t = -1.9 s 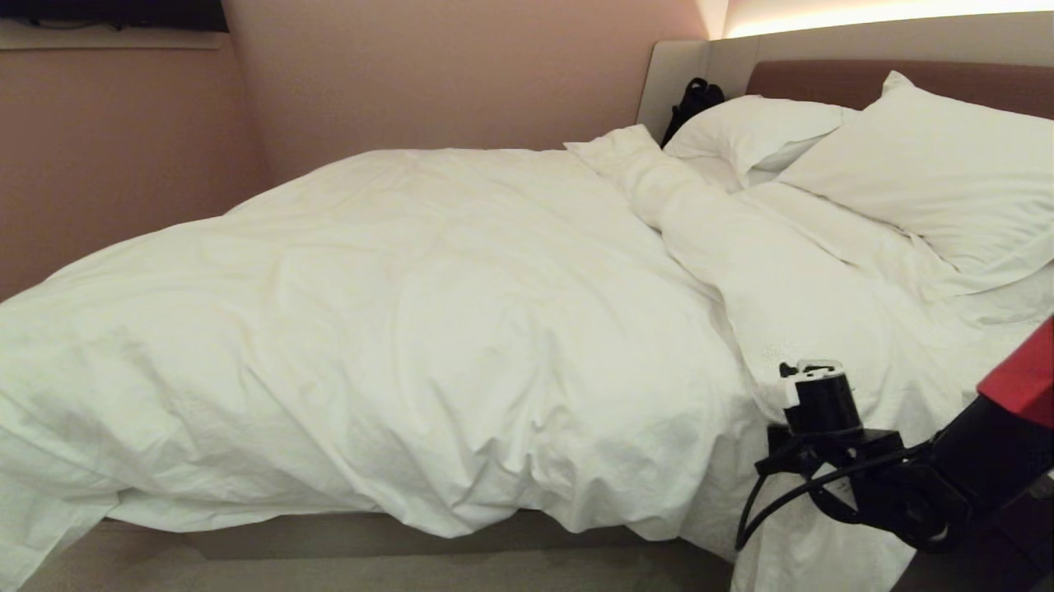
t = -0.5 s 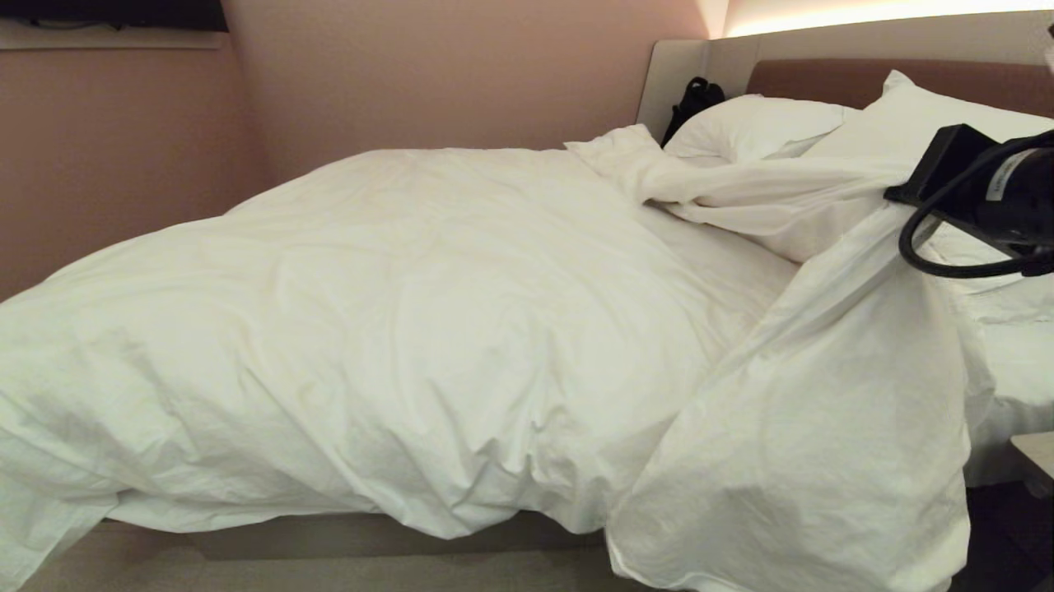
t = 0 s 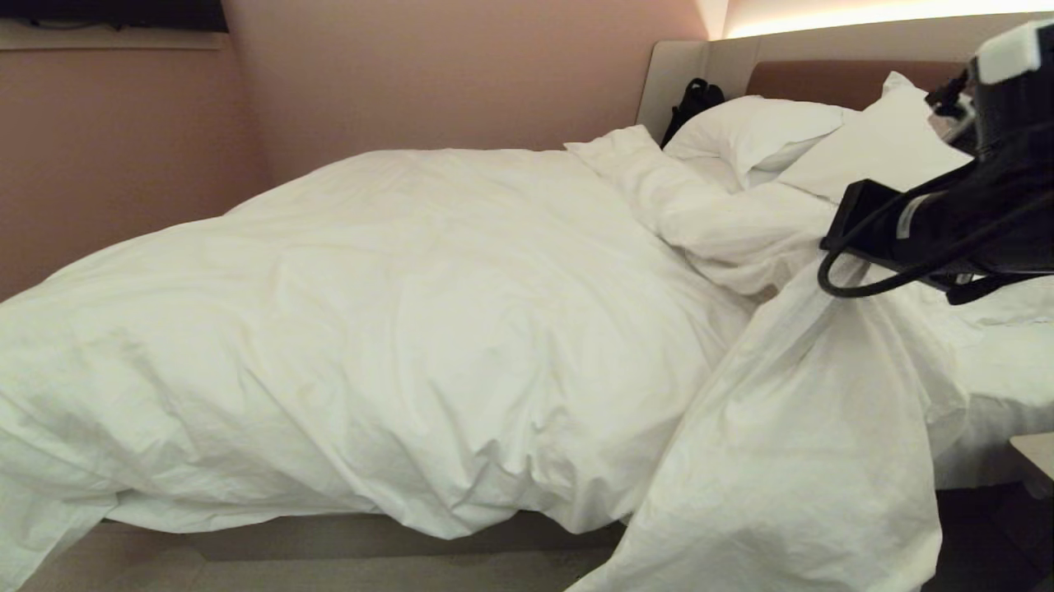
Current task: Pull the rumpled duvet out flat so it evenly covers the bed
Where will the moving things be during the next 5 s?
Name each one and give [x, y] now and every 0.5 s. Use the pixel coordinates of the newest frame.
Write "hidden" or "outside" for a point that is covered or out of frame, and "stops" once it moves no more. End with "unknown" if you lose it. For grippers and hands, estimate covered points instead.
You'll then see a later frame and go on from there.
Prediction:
robot's right gripper: [831, 237] [812, 244] [782, 252] [769, 274] [768, 306] [772, 292] [763, 355] [755, 443] [744, 484] [721, 513] [708, 513]

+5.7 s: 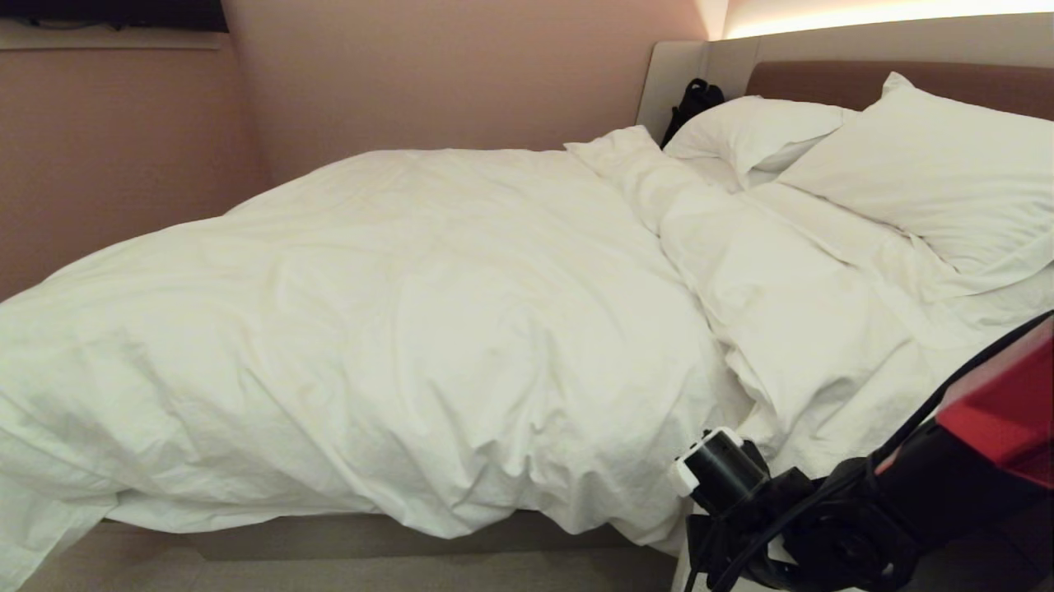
robot's right gripper: [710, 544] [705, 549] [698, 537] [717, 531] [724, 527] [727, 498] [738, 372] [781, 301] [733, 344] [705, 421] [725, 459]

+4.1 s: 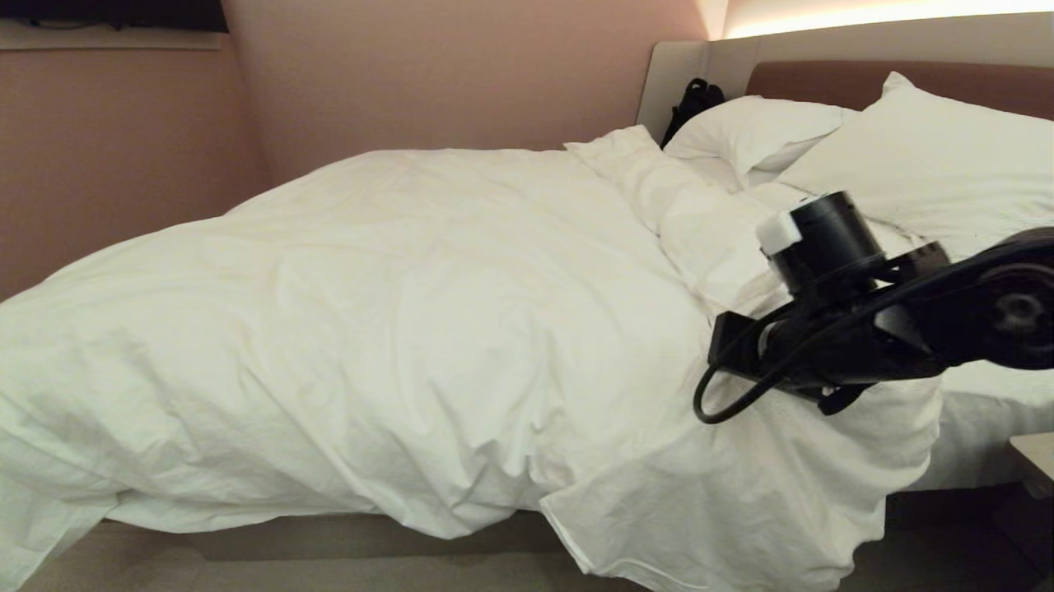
robot's right gripper: [716, 361] [712, 440] [726, 460] [716, 449] [760, 320] [764, 321] [736, 323] [732, 337] [763, 323] [775, 295] [802, 235]

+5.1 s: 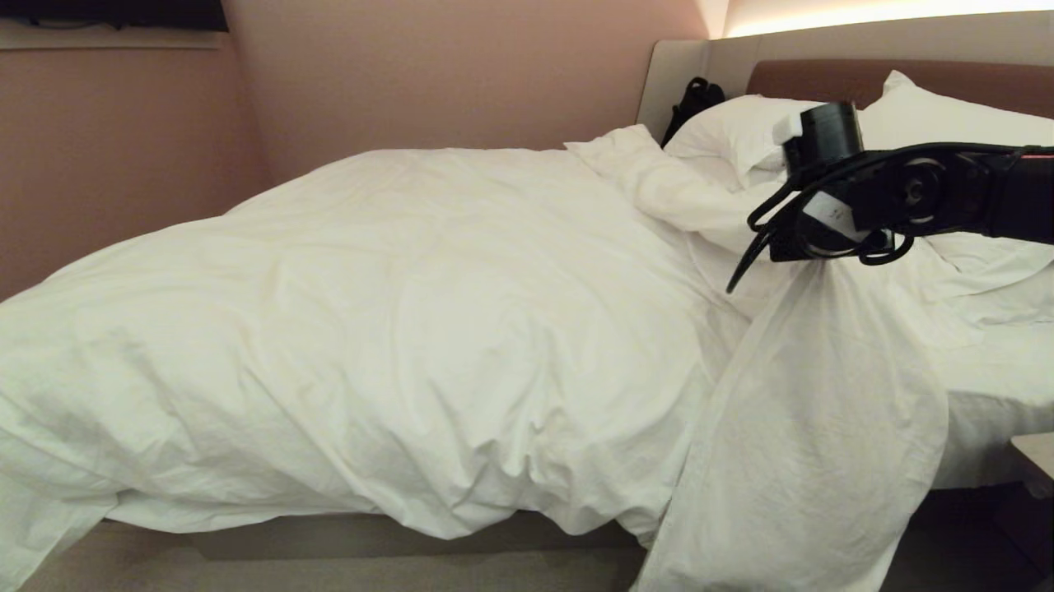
robot's right gripper: [808, 228] [868, 167] [834, 216] [810, 254] [792, 271] [765, 277] [763, 282] [786, 223] [929, 205] [982, 264] [962, 303]

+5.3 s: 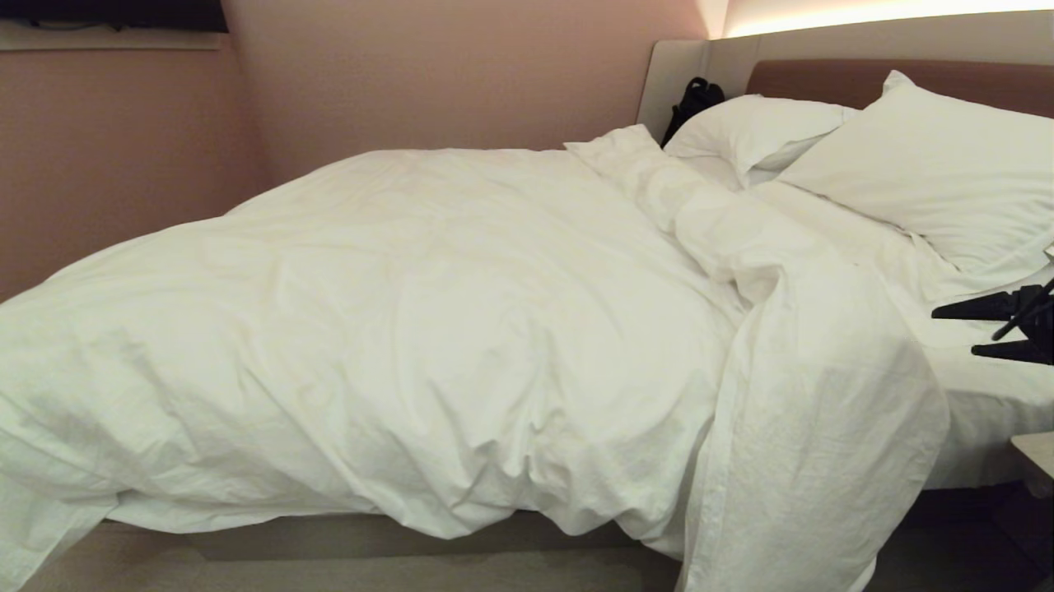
robot's right gripper: [966, 323] outside outside outside [1048, 446] [1013, 440] [1038, 415] [1024, 403] [1005, 405] [992, 412] [967, 416]

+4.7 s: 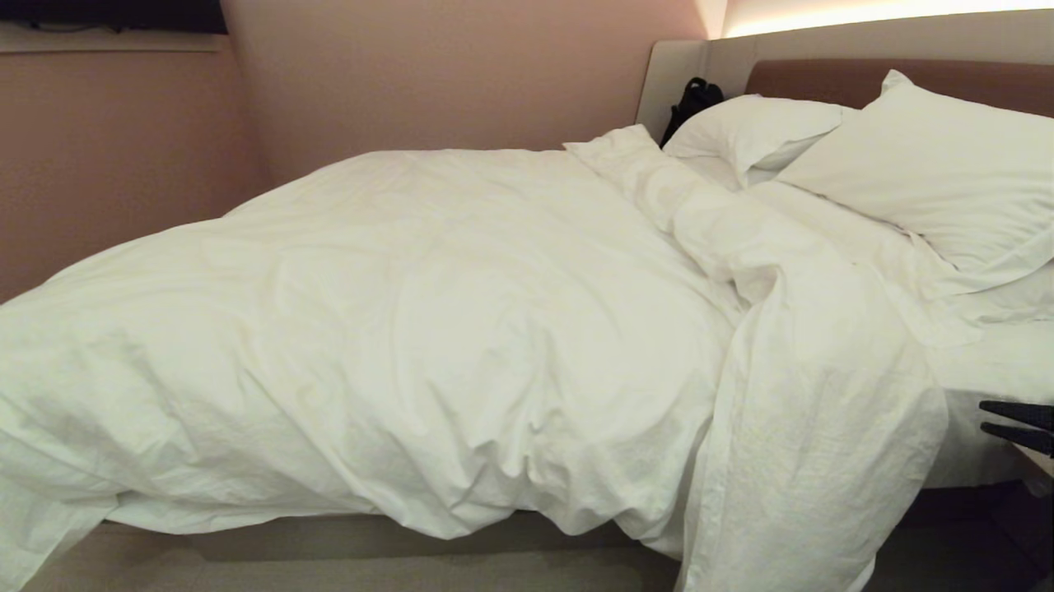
robot's right gripper: [985, 412] [956, 412] [944, 409] [937, 408] [924, 412] [927, 406] [929, 405] [929, 406] [928, 407] [931, 402] [1007, 389]

